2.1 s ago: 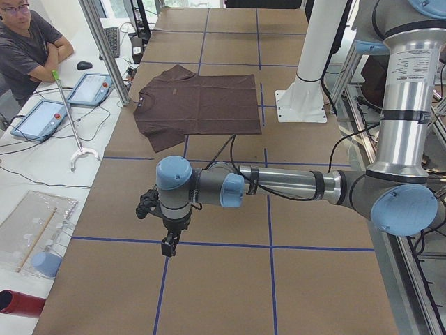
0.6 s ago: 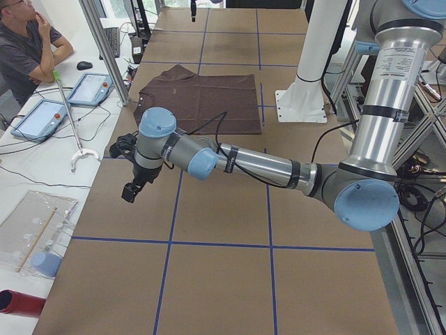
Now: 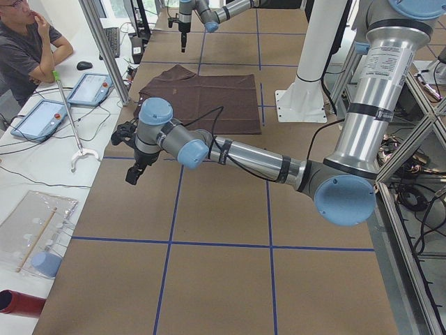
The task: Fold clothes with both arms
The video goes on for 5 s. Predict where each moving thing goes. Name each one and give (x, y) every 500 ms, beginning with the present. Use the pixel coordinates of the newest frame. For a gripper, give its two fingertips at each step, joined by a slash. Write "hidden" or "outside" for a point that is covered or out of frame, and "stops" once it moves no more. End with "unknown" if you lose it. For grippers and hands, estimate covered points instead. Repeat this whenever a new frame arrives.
robot's left gripper: (133, 183)/(148, 166) (133, 179)/(146, 160) (131, 175)/(144, 157) (130, 173)/(143, 155) (130, 171)/(142, 153) (129, 170)/(142, 152) (128, 168)/(141, 150) (127, 166)/(140, 148) stops
robot's right gripper: (184, 52)/(184, 47) (182, 64)/(182, 57) (178, 67)/(179, 60) (177, 68)/(178, 61) (178, 68)/(178, 64) (177, 67)/(177, 67) (177, 67)/(177, 66) (178, 68)/(179, 61) (179, 69)/(180, 62) (179, 69)/(180, 64) (178, 69)/(179, 66)

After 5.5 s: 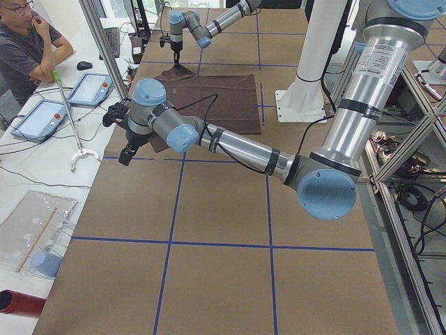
robot's left gripper: (126, 163)/(139, 146) (125, 163)/(138, 146) (126, 163)/(139, 146) (128, 162)/(140, 144) (149, 141)/(155, 124) (162, 145)/(164, 130) (162, 152)/(164, 138) (159, 155)/(160, 142) (157, 156)/(158, 144) (156, 153)/(157, 146) (154, 146)/(154, 146)
robot's right gripper: (177, 68)/(177, 67) (171, 69)/(171, 69) (173, 81)/(173, 81) (173, 83)/(173, 79) (178, 70)/(180, 63) (188, 47)/(190, 41) (193, 41)/(195, 35) stops

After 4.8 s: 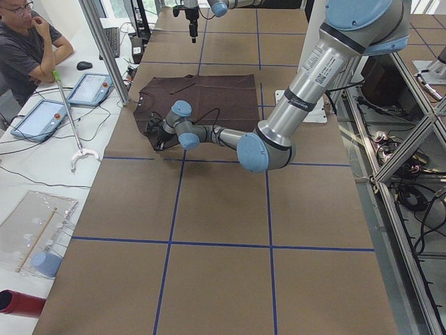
robot's left gripper: (155, 148)/(155, 148) (154, 139)/(154, 139) (167, 113)/(167, 113) (169, 110)/(169, 110) (166, 110)/(166, 109) (166, 108)/(166, 107) (170, 106)/(169, 93) (178, 115)/(179, 101) (185, 113)/(188, 98) (187, 109)/(189, 94) (187, 107)/(190, 92)
robot's right gripper: (195, 44)/(196, 38) (195, 44)/(197, 38) (195, 43)/(197, 37) (196, 42)/(197, 37) (196, 42)/(197, 37) (195, 42)/(197, 37) (199, 42)/(200, 36) (215, 47)/(216, 41) (233, 60)/(235, 54) (246, 72)/(247, 66) (251, 78)/(252, 71)

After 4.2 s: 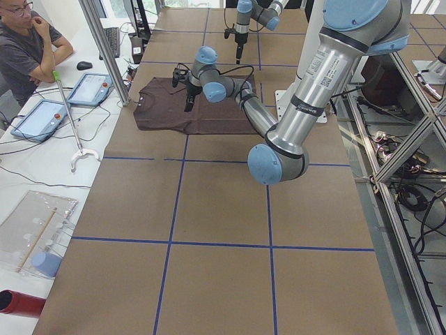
robot's left gripper: (186, 111)/(189, 97) (187, 108)/(189, 93) (187, 107)/(190, 92) (187, 106)/(189, 91) (187, 106)/(189, 91) (198, 110)/(198, 94) (244, 119)/(238, 105) (264, 129)/(255, 118) (264, 135)/(255, 125) (263, 138)/(255, 129) (262, 137)/(257, 130)
robot's right gripper: (239, 65)/(240, 59) (249, 75)/(250, 68) (252, 78)/(252, 72) (252, 79)/(253, 75) (252, 77)/(252, 77) (252, 74)/(252, 74) (252, 69)/(252, 69) (251, 67)/(251, 66) stops

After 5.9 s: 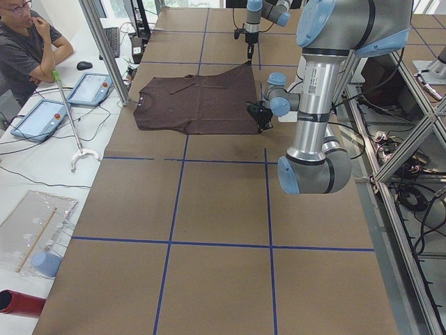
dark brown T-shirt: (199, 103) (205, 101) (212, 100) (209, 101) (206, 102) (202, 102) (198, 101) (195, 102) stops
robot's left gripper: (259, 133)/(259, 132) (259, 125)/(259, 125) (271, 114)/(271, 114) (280, 103)/(280, 103) (254, 105)/(254, 105) (217, 107)/(217, 107) (182, 116)/(182, 116) (172, 120)/(172, 119) (168, 126)/(168, 126) (168, 124)/(168, 124) (168, 122)/(168, 121)
robot's right gripper: (249, 65)/(249, 65) (250, 63)/(250, 63) (261, 53)/(261, 53) (264, 51)/(264, 51) (239, 51)/(239, 51) (209, 54)/(209, 54) (194, 57)/(194, 57) (183, 62)/(183, 62) (180, 64)/(180, 64) stops

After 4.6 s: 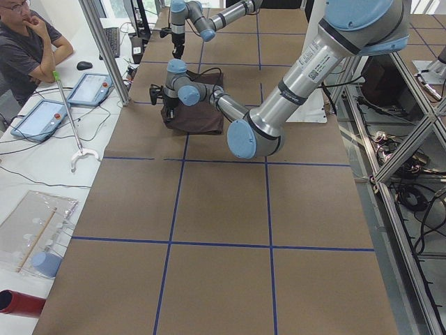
dark brown T-shirt: (193, 102) (193, 103) (193, 104) (193, 104) (193, 104) (193, 104) (193, 104) (198, 101) (205, 98) (216, 95) (231, 92)
robot's left gripper: (168, 123)/(168, 123) (168, 121)/(168, 121) (170, 121)/(167, 110) (173, 114)/(170, 101) (174, 112)/(171, 100) (174, 112)/(172, 99) (175, 112)/(172, 99) (176, 113)/(173, 99) (176, 112)/(173, 99) (178, 111)/(176, 98) (181, 110)/(179, 96)
robot's right gripper: (179, 64)/(179, 64) (180, 65)/(180, 65) (180, 65)/(183, 61) (199, 69)/(203, 64) (214, 78)/(217, 71) (218, 78)/(221, 72) (221, 79)/(223, 73) (222, 78)/(222, 77) (229, 74)/(229, 74) (261, 67)/(261, 66) (285, 68)/(285, 67)

